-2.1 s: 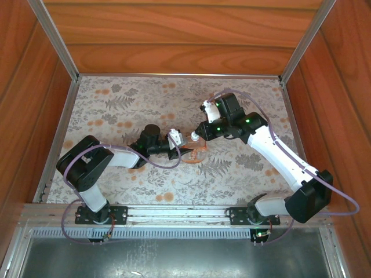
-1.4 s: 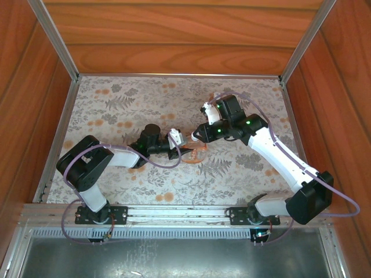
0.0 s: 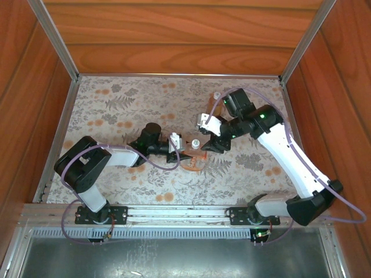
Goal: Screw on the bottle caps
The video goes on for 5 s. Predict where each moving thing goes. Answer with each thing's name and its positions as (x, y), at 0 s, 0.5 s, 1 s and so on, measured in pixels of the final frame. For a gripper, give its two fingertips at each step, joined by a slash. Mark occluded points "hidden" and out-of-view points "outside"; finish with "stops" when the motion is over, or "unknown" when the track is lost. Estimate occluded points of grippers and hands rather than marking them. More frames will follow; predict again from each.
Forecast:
robot's right gripper: (202, 149)/(204, 134) (197, 148)/(196, 137) (195, 148)/(195, 139) (195, 147)/(195, 141) (195, 147)/(195, 141) (194, 147)/(195, 141) (192, 145)/(194, 140) (193, 142)/(195, 138) (195, 141)/(198, 136) (197, 137)/(200, 132) (198, 137)/(201, 133)

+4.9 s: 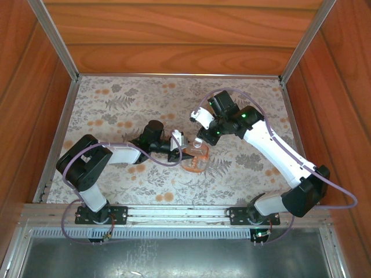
robot's right gripper: (198, 137)/(201, 132) (197, 139)/(200, 134) (197, 140)/(200, 136) (197, 142)/(200, 137) (195, 142)/(200, 135) (196, 136)/(201, 133) (197, 139)/(201, 138) (197, 139)/(200, 138) (199, 141)/(201, 140) (199, 143)/(205, 142) (197, 139)/(200, 138)

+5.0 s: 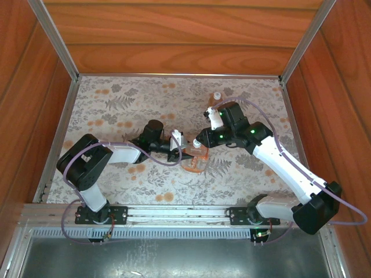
robot's right gripper: (197, 139)/(200, 138) (197, 139)/(200, 139) (199, 142)/(201, 142) (200, 142)/(203, 142) (198, 139)/(199, 139) (199, 142)/(200, 142) (199, 144)/(207, 141) (197, 140)/(202, 130) (195, 139)/(198, 134) (196, 141)/(198, 138) (197, 142)/(198, 140)

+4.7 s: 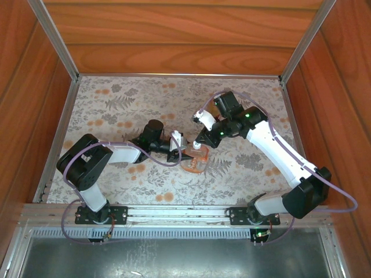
robot's right gripper: (197, 141)/(198, 139) (197, 142)/(198, 140) (199, 143)/(200, 142) (199, 148)/(203, 144) (197, 139)/(200, 138) (197, 140)/(199, 139) (200, 145)/(201, 144) (198, 143)/(203, 142) (197, 139)/(198, 139) (200, 153)/(202, 153) (197, 141)/(200, 140)

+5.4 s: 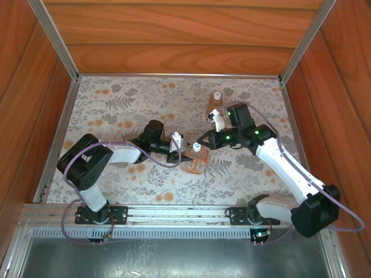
clear bottle with orange label: (195, 159) (194, 158) (189, 144) (189, 144) (188, 145) (187, 141) (183, 138) (180, 142) (179, 144) (179, 144) (179, 140)
white bottle cap: (197, 147) (197, 144) (195, 137) (195, 139) (195, 140) (196, 137) (195, 136) (193, 141) (191, 144) (191, 144) (191, 139)
robot's left gripper: (193, 149)/(192, 159) (192, 146)/(192, 157) (186, 137)/(188, 147) (186, 136)/(188, 147) (187, 137)/(188, 148) (185, 132)/(188, 143) (184, 130)/(187, 141) (182, 137)/(184, 148) (181, 139)/(183, 150) (181, 139)/(182, 151) (180, 134)/(182, 145)
robot's right gripper: (197, 142)/(198, 142) (199, 150)/(205, 147) (202, 146)/(206, 132) (201, 149)/(202, 136) (196, 145)/(196, 136) (195, 138)/(197, 132) (192, 133)/(204, 132) (199, 148)/(202, 131) (195, 151)/(194, 139) (193, 148)/(192, 142) (190, 140)/(195, 137)

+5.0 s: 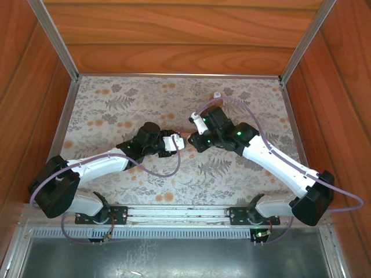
clear bottle with orange label: (179, 140) (179, 143) (179, 145) (179, 144) (180, 143) (180, 142) (180, 143) (180, 149) stops
white bottle cap: (191, 139) (191, 143) (191, 145) (192, 144) (192, 143) (193, 142) (192, 143) (192, 150) stops
robot's left gripper: (180, 134)/(182, 145) (182, 136)/(183, 148) (182, 139)/(184, 151) (183, 140)/(184, 152) (182, 139)/(184, 151) (181, 136)/(183, 147) (181, 135)/(182, 147) (182, 142)/(182, 153) stops
robot's right gripper: (190, 140)/(195, 137) (189, 143)/(201, 131) (194, 150)/(193, 135) (192, 151)/(192, 143) (191, 148)/(193, 142) (191, 142)/(196, 140) (188, 146)/(199, 137) (196, 154)/(197, 139) (194, 156)/(192, 144) (192, 156)/(191, 146) (192, 155)/(191, 148)

